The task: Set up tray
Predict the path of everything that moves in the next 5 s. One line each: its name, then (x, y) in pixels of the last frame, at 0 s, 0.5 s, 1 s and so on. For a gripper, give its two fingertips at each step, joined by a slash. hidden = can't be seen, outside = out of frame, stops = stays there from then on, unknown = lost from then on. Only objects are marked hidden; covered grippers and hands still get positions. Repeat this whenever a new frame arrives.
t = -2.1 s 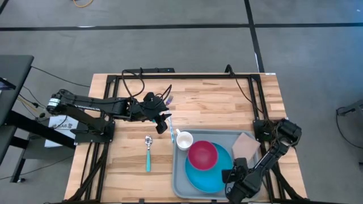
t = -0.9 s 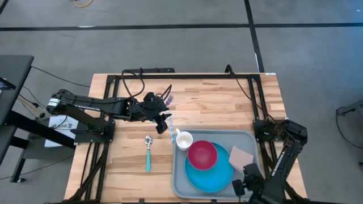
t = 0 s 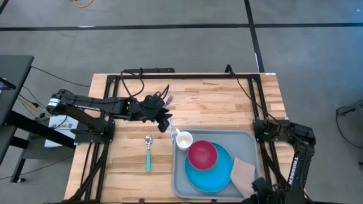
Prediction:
blue plate: (209, 167) (209, 167) (209, 167) (209, 167) (209, 167) (210, 165) (211, 166) (217, 181) (212, 181) stops
magenta bowl: (202, 155) (202, 155) (202, 155) (202, 155) (202, 155) (204, 154) (207, 152) (208, 145) (220, 142) (219, 140) (210, 140)
pink cloth napkin: (244, 177) (246, 181) (246, 181) (246, 181) (246, 181) (248, 179) (250, 164) (250, 158) stops
robot's right gripper: (253, 198)/(257, 195) (259, 202)/(266, 197) (250, 183)/(257, 178) (245, 179)/(248, 177) (245, 180)/(247, 178) (243, 172)/(245, 170) (246, 151)/(248, 149) (248, 144)/(249, 143) (247, 159)/(249, 157) (252, 174)/(253, 172) (247, 171)/(249, 170)

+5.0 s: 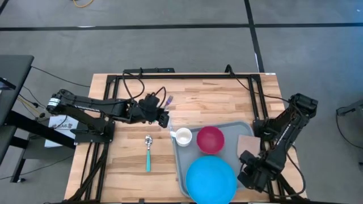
blue plate: (212, 181) (212, 181) (212, 181) (212, 180) (212, 174) (210, 171) (209, 168) stops
magenta bowl: (210, 140) (210, 141) (210, 141) (210, 141) (211, 135) (216, 133) (220, 132) stops
robot's left gripper: (165, 109)/(168, 112) (167, 117)/(170, 120) (181, 124)/(183, 127) (181, 125)/(184, 128) (181, 125)/(184, 128) (183, 128)/(185, 132) (191, 129)/(190, 135) (210, 145)/(208, 151) (221, 143)/(219, 150) (217, 138)/(216, 144) (213, 138)/(212, 142)
robot's right gripper: (247, 171)/(249, 170) (240, 178)/(241, 177) (232, 169)/(234, 168) (230, 169)/(232, 168) (229, 161)/(230, 161) (228, 154)/(230, 154) (233, 157)/(234, 156) (228, 152)/(229, 151) (225, 146)/(227, 145) stops

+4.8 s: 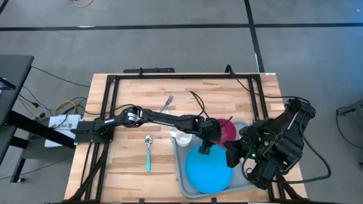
magenta bowl: (223, 132) (216, 130) (209, 144) (205, 157) (203, 160) stops
robot's left gripper: (215, 138)/(214, 144) (212, 141)/(212, 142) (201, 165)/(201, 165) (201, 171)/(200, 174) (205, 179)/(203, 184) (232, 151)/(233, 155) (235, 131)/(238, 133) (230, 130)/(232, 132) (222, 120)/(222, 120) (191, 155)/(191, 155) (175, 173)/(175, 173)
robot's right gripper: (224, 143)/(225, 142) (224, 144)/(226, 143) (224, 144)/(226, 143) (224, 145)/(225, 143) (226, 148)/(227, 146) (237, 140)/(238, 139) (232, 130)/(233, 129) (230, 144)/(232, 143) (247, 164)/(248, 162) (248, 173)/(249, 172) (241, 175)/(242, 174)

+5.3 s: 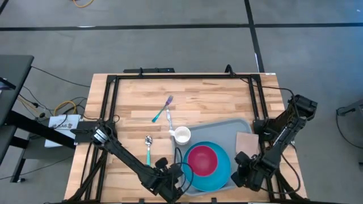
gray tray: (218, 156) (217, 157) (212, 157) (197, 154) (196, 150) stops
blue plate: (206, 167) (206, 167) (202, 165) (191, 160) (190, 156) stops
magenta bowl: (202, 160) (202, 160) (197, 159) (185, 154) (183, 149) stops
white cup: (182, 135) (182, 135) (177, 134) (164, 129) (161, 127) stops
pink cloth napkin: (248, 155) (247, 155) (242, 157) (228, 158) (226, 152) stops
silver knife: (170, 125) (170, 125) (168, 125) (161, 123) stops
robot's left gripper: (177, 175)/(177, 175) (182, 174)/(182, 174) (177, 171)/(177, 171) (164, 164)/(164, 164) (175, 160)/(175, 160) (200, 159)/(200, 160) (209, 149)/(210, 154) (208, 151)/(209, 157) (207, 157)/(208, 163) stops
robot's right gripper: (238, 173)/(240, 172) (236, 170)/(238, 168) (230, 170)/(231, 169) (212, 168)/(213, 167) (213, 161)/(214, 160) (230, 151)/(231, 150) (233, 145)/(235, 144) (239, 138)/(240, 136) (236, 132)/(240, 127) (232, 136)/(237, 133) (232, 133)/(238, 131)

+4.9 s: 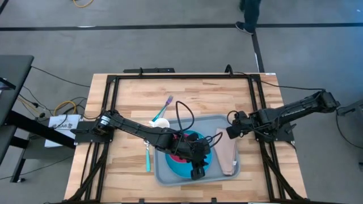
robot's right gripper: (232, 133)/(237, 131) (227, 134)/(232, 134) (229, 135)/(231, 135) (230, 136)/(232, 135) (229, 136)/(231, 135) (229, 137)/(233, 135) (231, 139)/(236, 137) (231, 139)/(234, 138) (229, 138)/(229, 137) (230, 143)/(232, 141) (229, 145)/(234, 141)

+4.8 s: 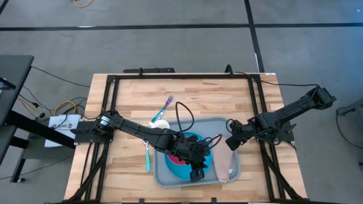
gray tray: (196, 152) (196, 152) (198, 152) (196, 153) (196, 153) (196, 153) (196, 153) (196, 153) (196, 153) (196, 153) (197, 160)
blue plate: (188, 156) (188, 156) (191, 156) (189, 157) (189, 157) (189, 157) (189, 157) (189, 157) (189, 157) (189, 157) (191, 163)
magenta bowl: (180, 150) (180, 150) (183, 150) (181, 151) (181, 151) (181, 151) (181, 151) (181, 151) (181, 151) (181, 151) (184, 156)
pink cloth napkin: (223, 158) (223, 158) (225, 158) (222, 160) (227, 164) (228, 173) (226, 158) (226, 144) (226, 143) (226, 143) (231, 155)
robot's right gripper: (230, 144)/(234, 142) (226, 146)/(231, 142) (227, 148)/(231, 144) (227, 148)/(227, 148) (231, 155)/(231, 154) (233, 170)/(233, 169) (233, 147)/(234, 145) (233, 140)/(236, 134) (224, 147)/(227, 143) (220, 154)/(220, 154) (222, 169)/(222, 169)

